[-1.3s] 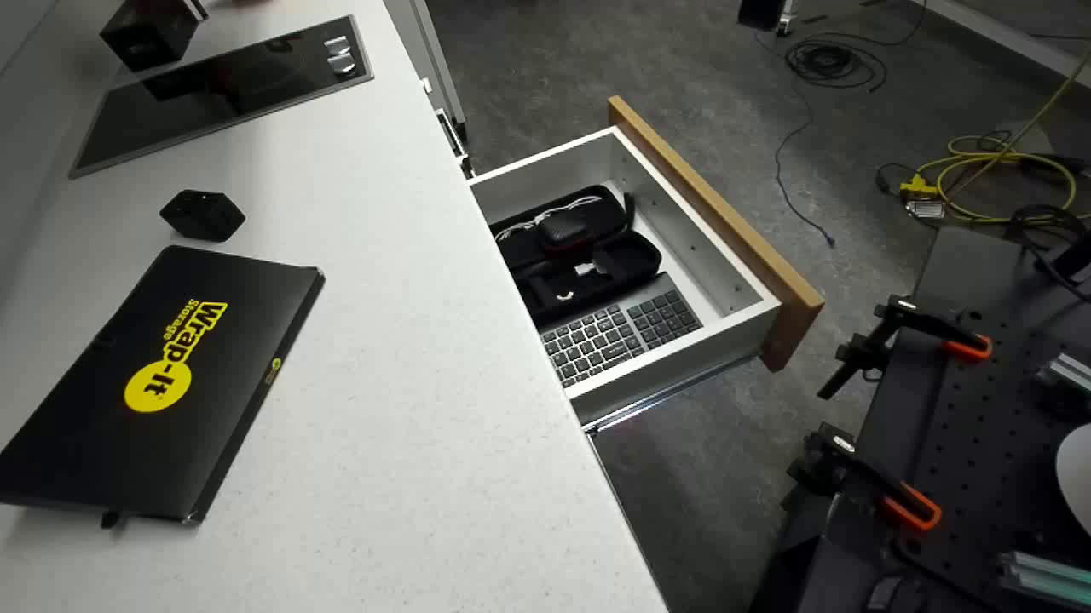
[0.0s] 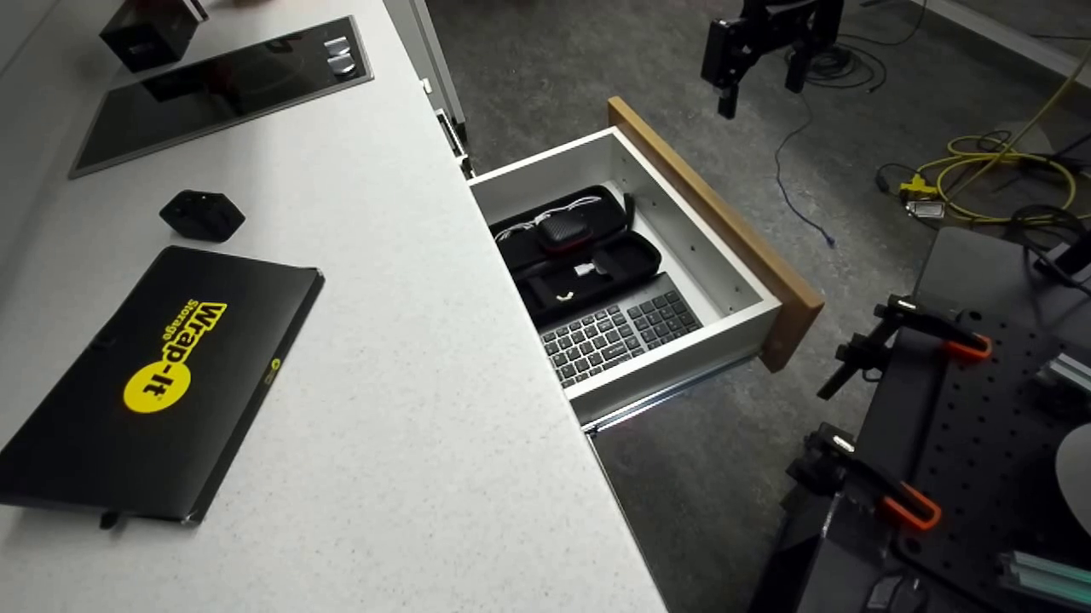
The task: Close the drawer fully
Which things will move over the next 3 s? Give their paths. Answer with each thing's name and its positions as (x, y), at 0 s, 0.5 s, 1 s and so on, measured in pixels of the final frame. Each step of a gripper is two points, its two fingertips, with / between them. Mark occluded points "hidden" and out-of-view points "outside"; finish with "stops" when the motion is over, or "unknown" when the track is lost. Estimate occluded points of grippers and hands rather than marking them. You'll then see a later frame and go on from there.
white drawer with wooden front: (614, 262) (614, 262) (614, 262) (569, 278) (517, 297) (475, 312) (456, 319)
black robot gripper: (726, 116)/(794, 90) (721, 119)/(789, 93) (711, 155)/(776, 134) (655, 189)/(720, 176) (593, 222)/(658, 217) (569, 239)/(629, 229) (548, 259)/(608, 249)

